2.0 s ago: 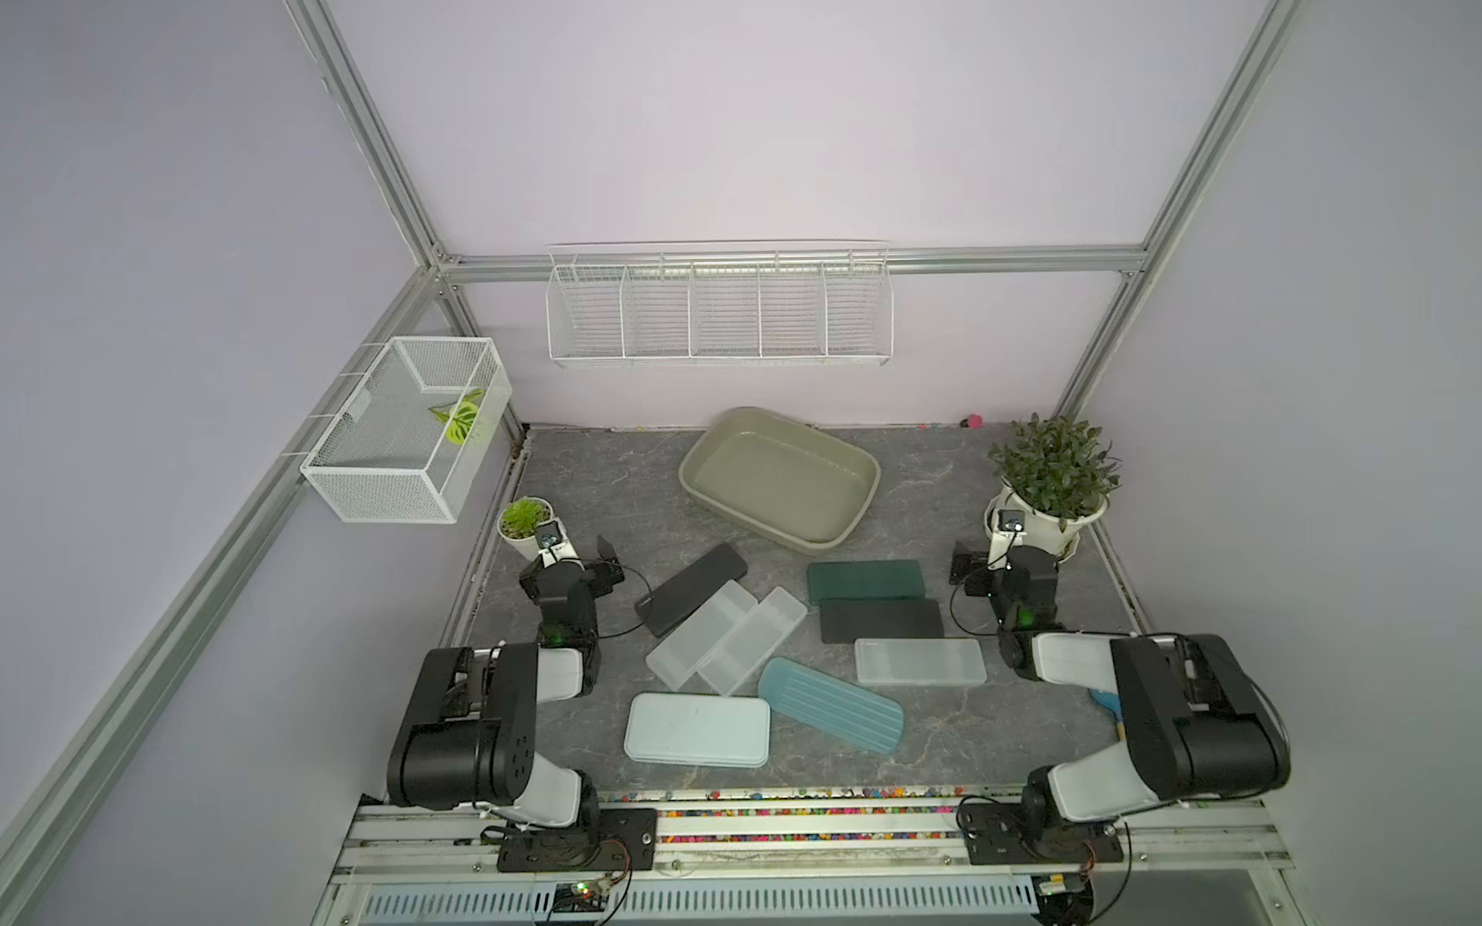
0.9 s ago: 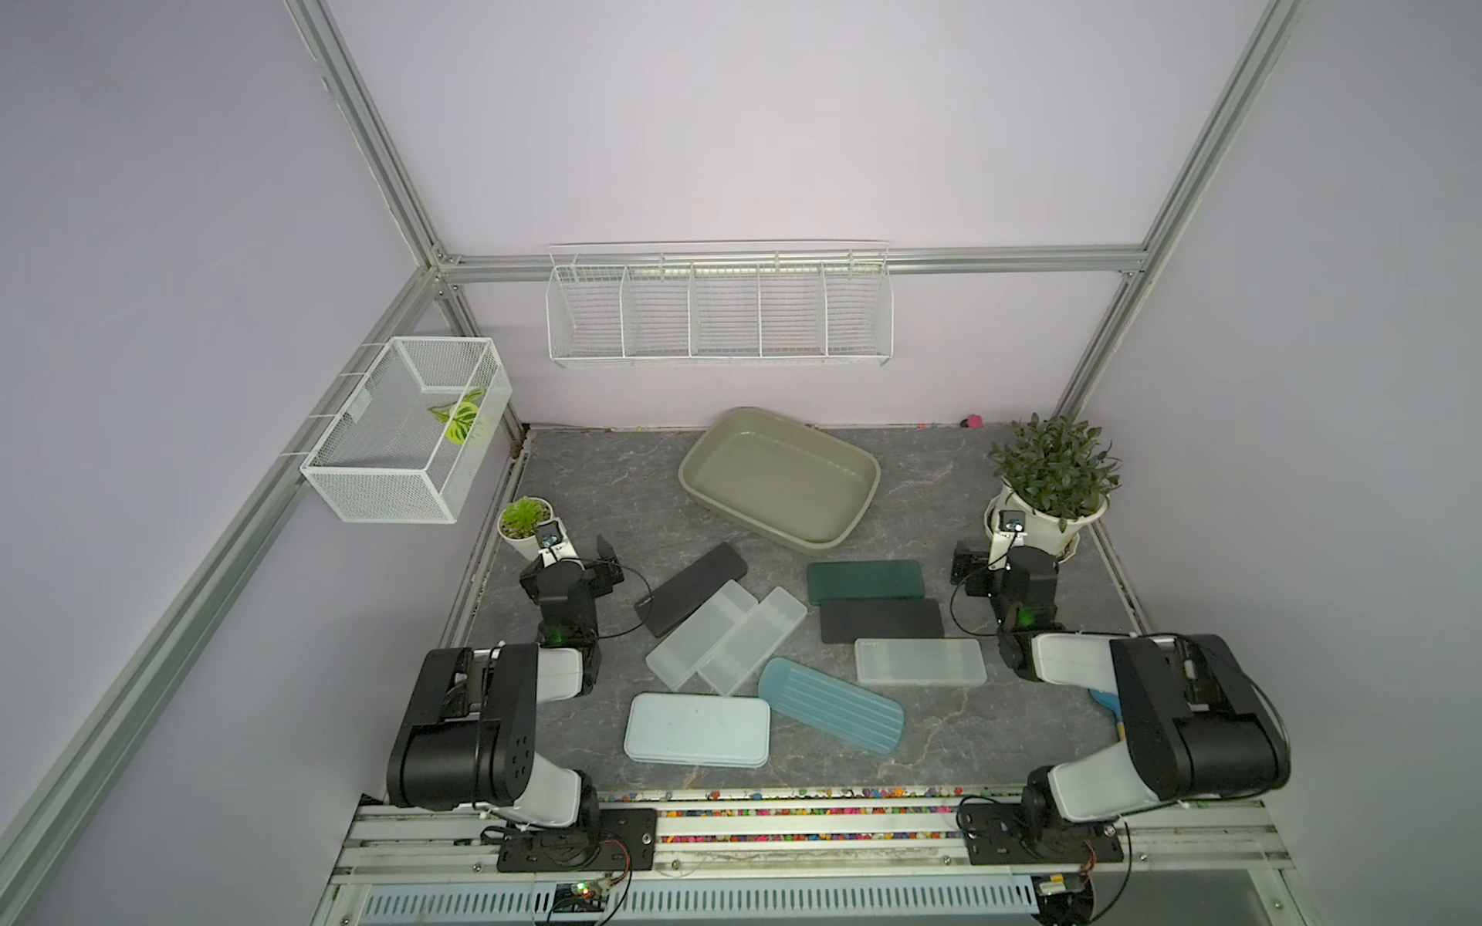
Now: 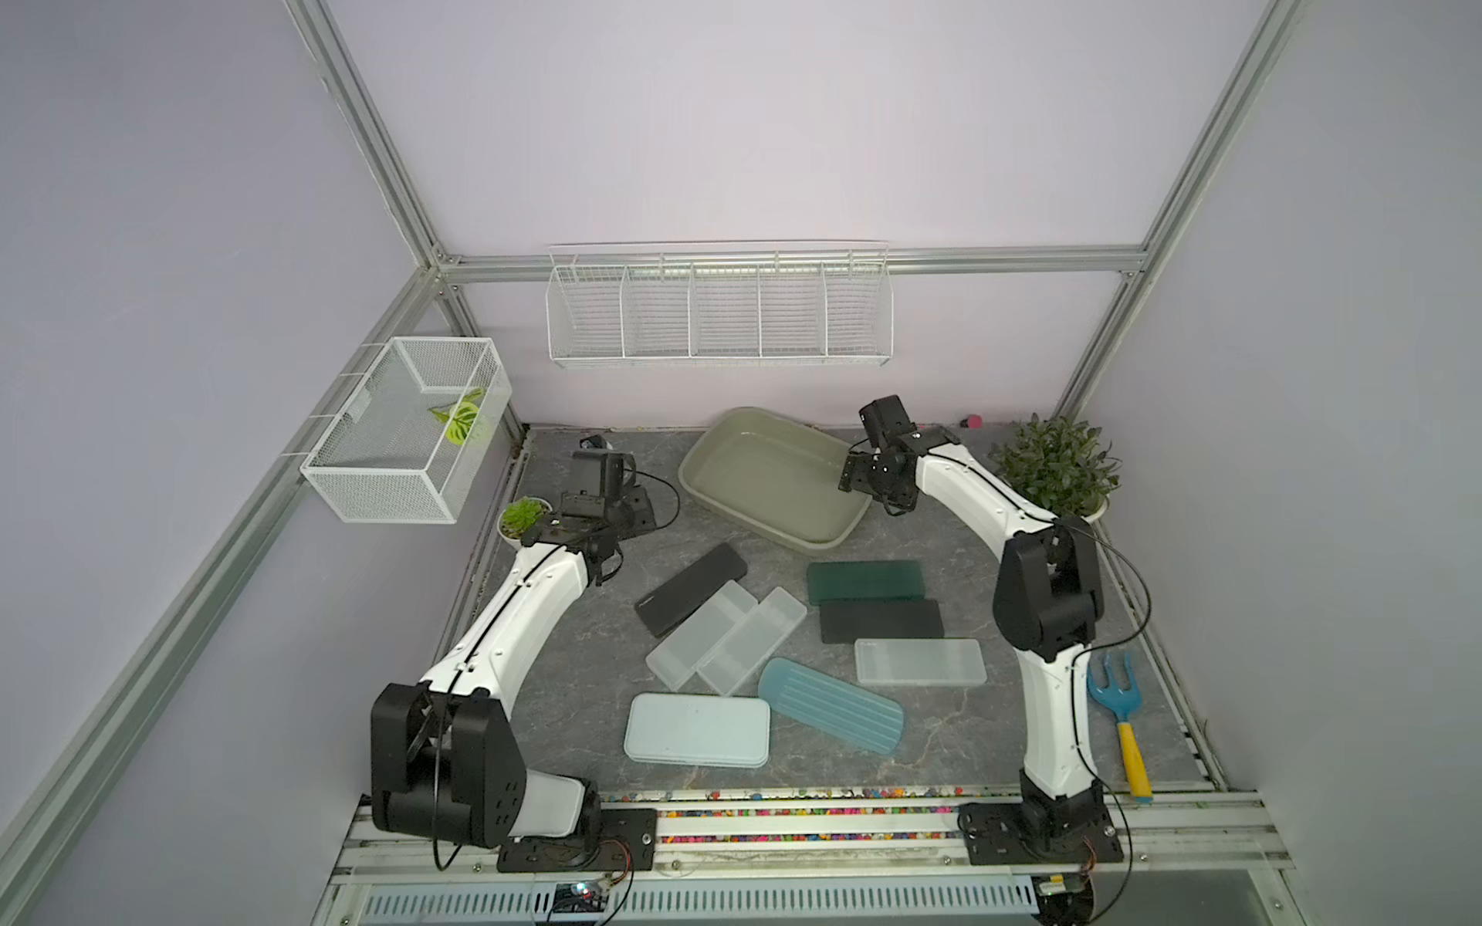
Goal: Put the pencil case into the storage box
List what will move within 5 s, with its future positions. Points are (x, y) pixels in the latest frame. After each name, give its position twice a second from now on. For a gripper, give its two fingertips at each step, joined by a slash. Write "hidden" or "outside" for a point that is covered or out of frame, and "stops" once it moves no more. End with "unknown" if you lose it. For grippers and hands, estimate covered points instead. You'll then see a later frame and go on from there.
gray-green storage box: (778, 479) (778, 479) (764, 488) (755, 491) stops
robot's left gripper: (619, 511)/(644, 504) (615, 509)/(635, 503) (613, 512)/(634, 507) (609, 516)/(634, 510) (611, 525)/(648, 517) (648, 565)/(686, 567) (665, 581)/(703, 590) (669, 590)/(714, 603) (659, 577)/(706, 600) (655, 590)/(695, 612) (653, 594)/(689, 613)
robot's right gripper: (848, 482)/(891, 496) (853, 511)/(872, 520) (853, 497)/(859, 498) (840, 487)/(846, 487) (823, 489)/(861, 488) (874, 512)/(919, 511) (889, 550)/(935, 547) (896, 568)/(943, 565) (898, 571)/(944, 568) stops

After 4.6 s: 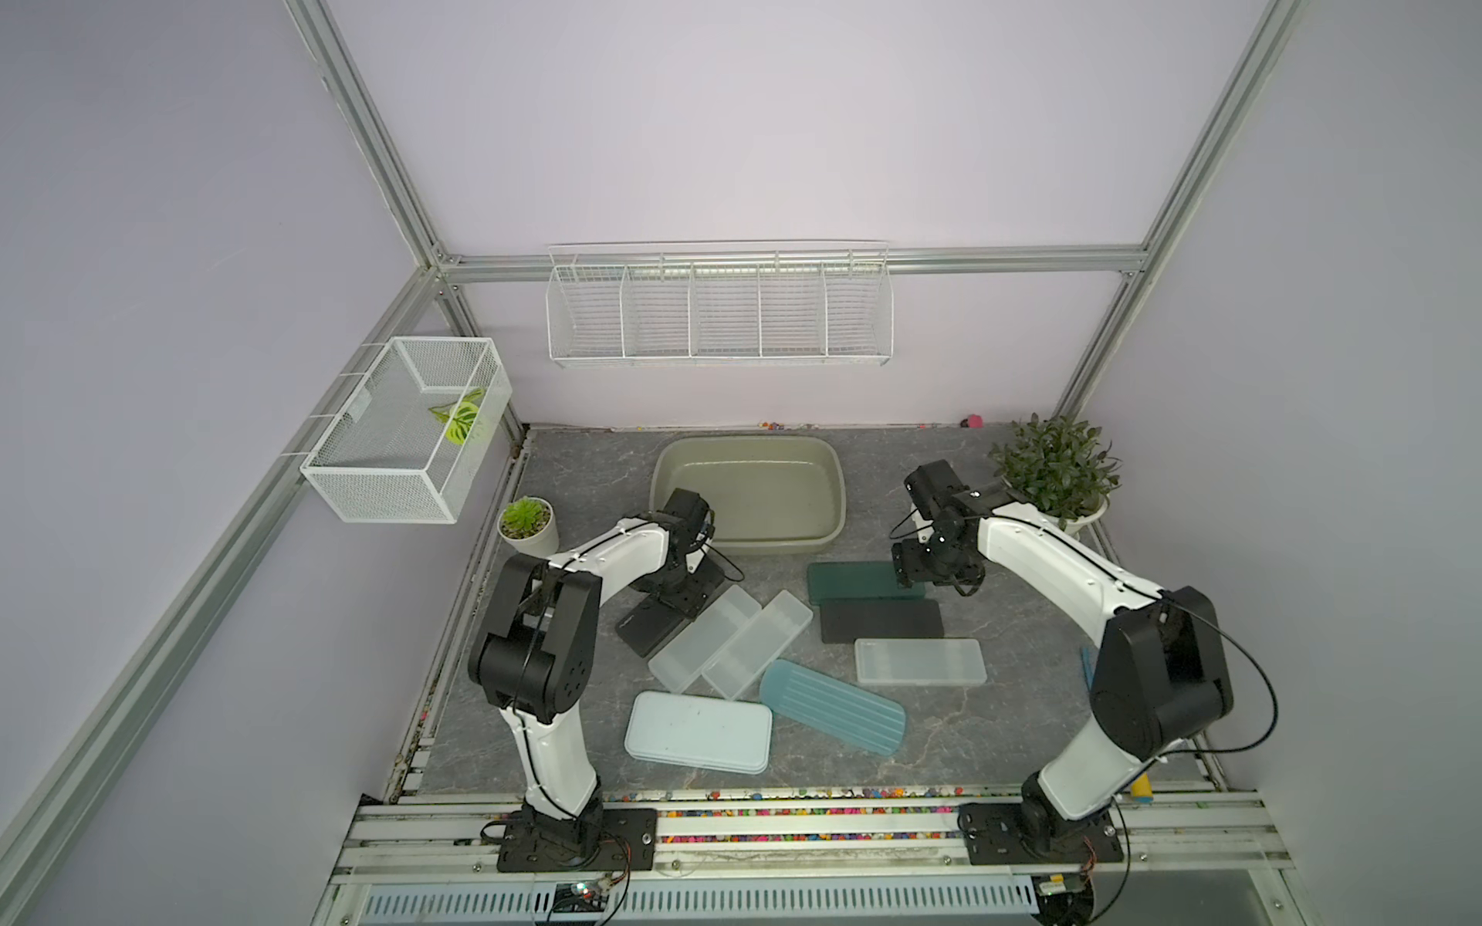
black pencil case: (669, 607) (675, 559) (681, 512) stops
robot's left gripper: (657, 592)/(694, 612) (650, 591)/(687, 610) (664, 499)/(706, 509) (687, 472)/(725, 476) (671, 485)/(708, 487) (668, 486)/(709, 488) (661, 472)/(706, 474) (621, 483)/(676, 479) (624, 524)/(678, 518) stops
robot's right gripper: (901, 580)/(947, 578) (900, 578)/(945, 575) (895, 575)/(940, 573) (895, 570)/(939, 569) (894, 570)/(938, 570) (896, 568)/(942, 573) (898, 574)/(948, 589) (913, 637)/(960, 681) (908, 650)/(946, 703) (902, 638)/(936, 688) (906, 652)/(931, 690)

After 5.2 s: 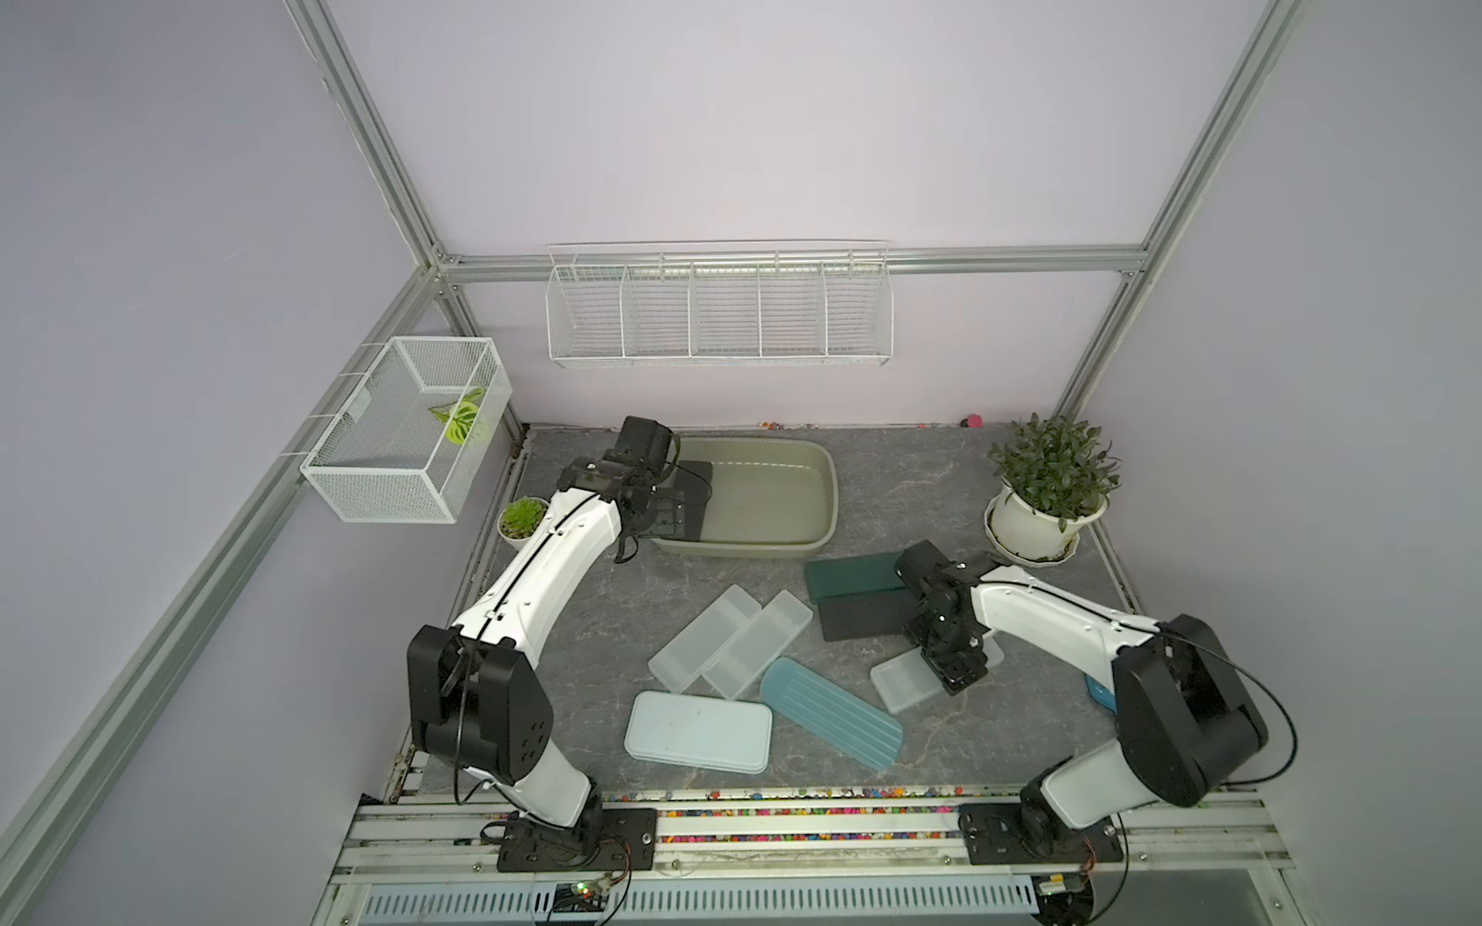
translucent white pencil case: (935, 671) (882, 530) (797, 500) stops
robot's left gripper: (616, 522)/(669, 521) (603, 518)/(656, 515) (590, 520)/(644, 514) (589, 532)/(643, 526) (587, 532)/(641, 525) (587, 533)/(641, 525) (597, 537)/(649, 532) (689, 597)/(731, 607) (724, 630)/(771, 644) (739, 631)/(784, 645) (751, 624)/(795, 639)
robot's right gripper: (921, 651)/(950, 688) (858, 511)/(901, 529) (778, 490)/(817, 490) (778, 494)/(815, 495) (779, 491)/(814, 496) (781, 492)/(819, 496) (782, 478)/(825, 481) (840, 499)/(892, 504) (875, 568)/(929, 573) (894, 577)/(950, 583) (897, 576)/(954, 582)

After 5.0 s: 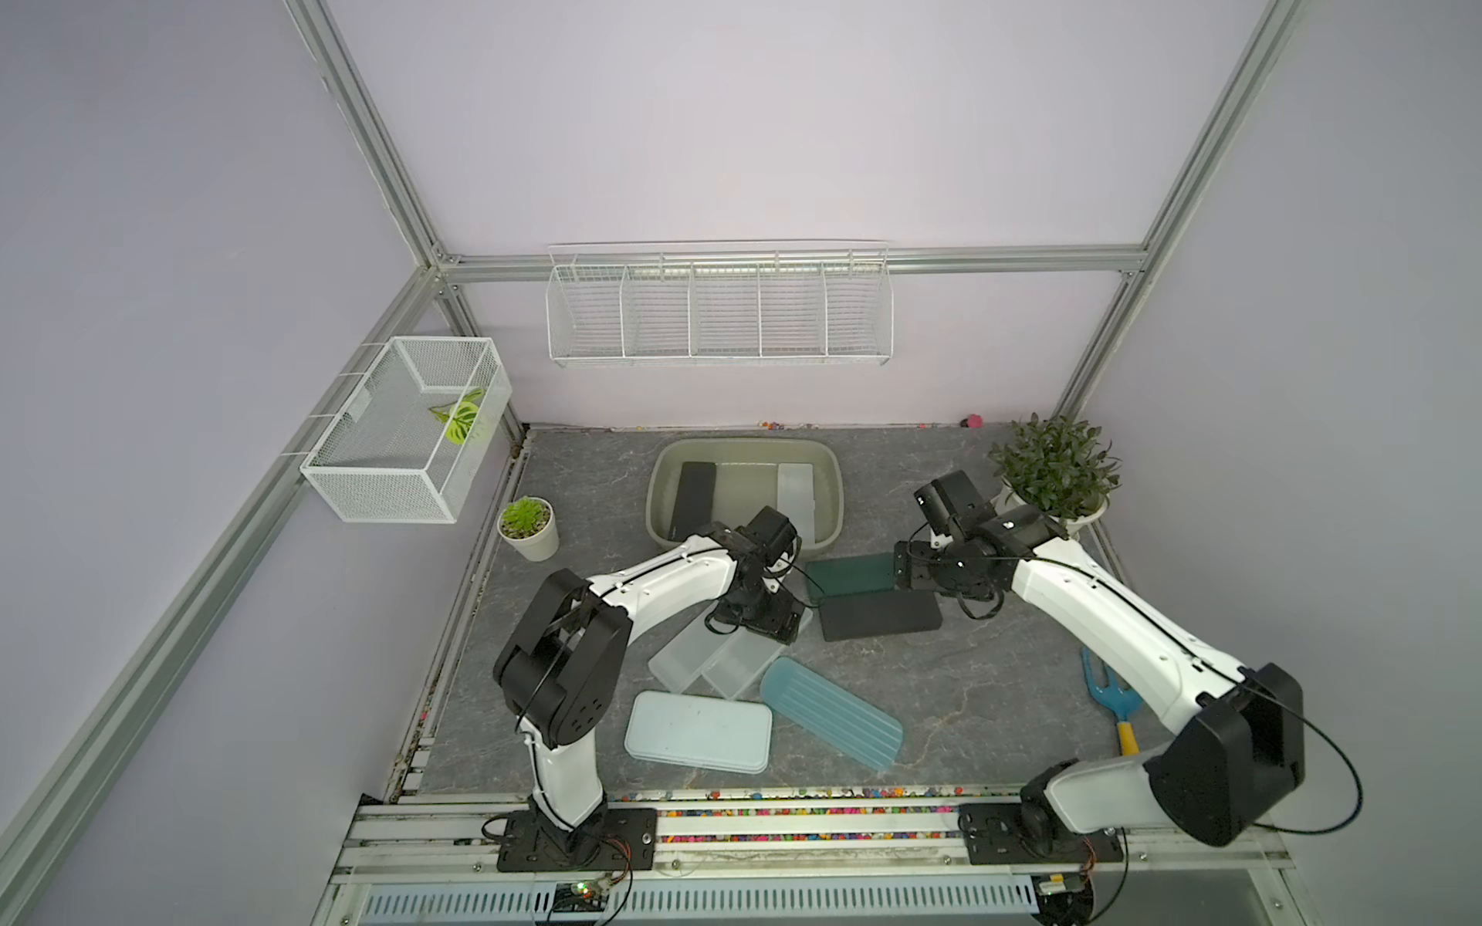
translucent white pencil case: (757, 644) (755, 641) (759, 606) (759, 564) (735, 479) (742, 497) (747, 503) (750, 505) (760, 505) stops
robot's left gripper: (750, 624)/(795, 639) (746, 626)/(793, 644) (748, 622)/(785, 638) (747, 532)/(787, 547) (713, 447)/(751, 453) (732, 471)/(767, 475) (735, 484)/(777, 483) (744, 498)/(785, 491) (746, 512)/(786, 500) (753, 516)/(797, 502) (697, 494)/(753, 493)

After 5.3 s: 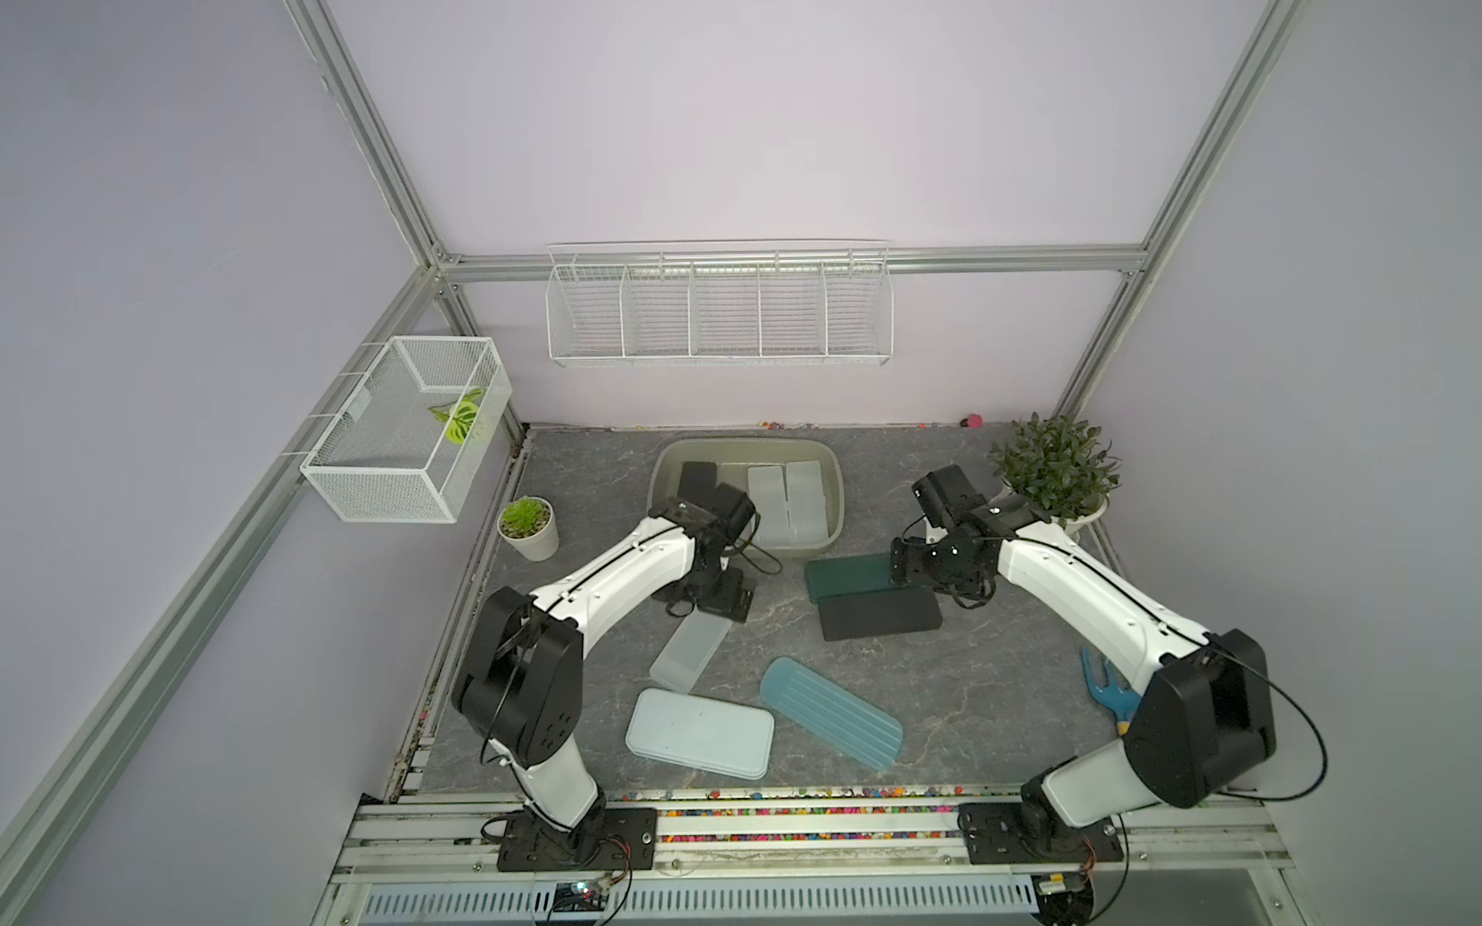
translucent white pencil case: (697, 634) (697, 636) (705, 619) (719, 586) (724, 488) (729, 499) stops
robot's left gripper: (679, 599)/(736, 613) (672, 635)/(727, 651) (681, 633)/(727, 650) (698, 584)/(737, 598) (705, 476)/(744, 480) (718, 489)/(754, 491) (705, 495)/(748, 496) (703, 493)/(749, 493) (696, 482)/(746, 481) (643, 554)/(701, 552) (606, 571)/(668, 566)
robot's right gripper: (892, 577)/(946, 586) (894, 583)/(947, 592) (895, 588)/(949, 598) (894, 585)/(948, 595) (893, 582)/(946, 592) (891, 583)/(945, 593) (891, 579)/(944, 589) (891, 580)/(945, 590) (896, 586)/(950, 600) (893, 614)/(949, 636) (863, 613)/(908, 652)

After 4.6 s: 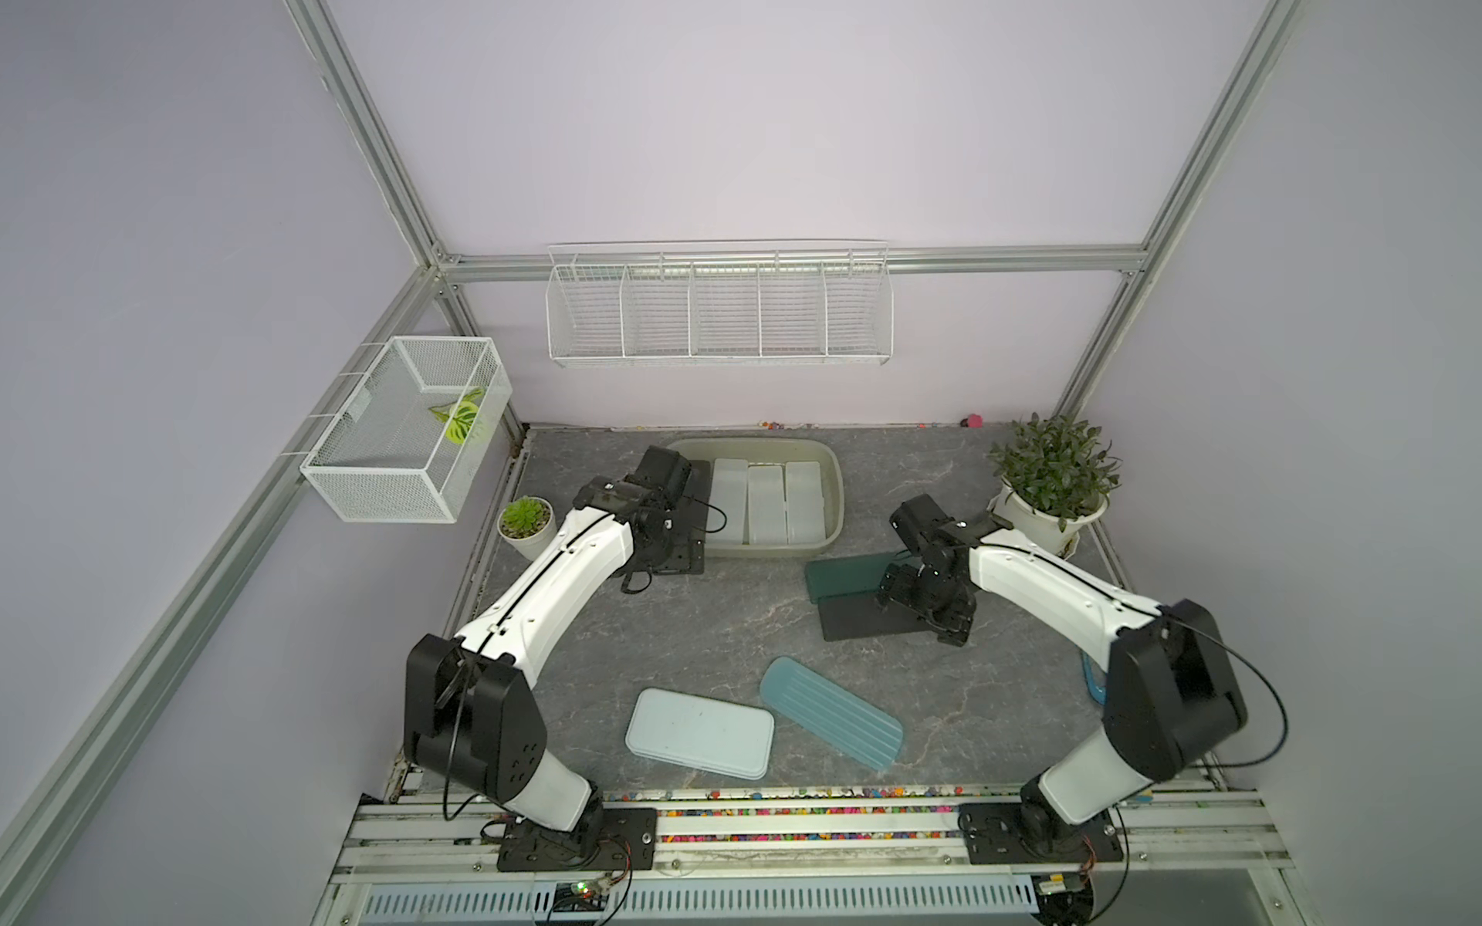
black pencil case: (880, 613) (880, 613) (880, 613) (882, 617) (910, 650) (868, 581) (814, 504) stops
robot's left gripper: (632, 565)/(691, 563) (601, 574)/(663, 569) (595, 577)/(658, 573) (598, 575)/(660, 572) (599, 575)/(659, 572) (601, 574)/(660, 572) (591, 569)/(651, 565) (589, 569)/(649, 564) (588, 568)/(647, 563) (590, 569)/(649, 566) (617, 563)/(670, 563)
robot's right gripper: (883, 611)/(937, 638) (861, 609)/(903, 650) (856, 597)/(891, 641) (855, 598)/(888, 642) (885, 642)/(916, 675) (893, 578)/(937, 593) (791, 506)/(831, 503) (773, 490)/(811, 485) (791, 502)/(827, 503) (789, 502)/(838, 506) (869, 499)/(910, 509)

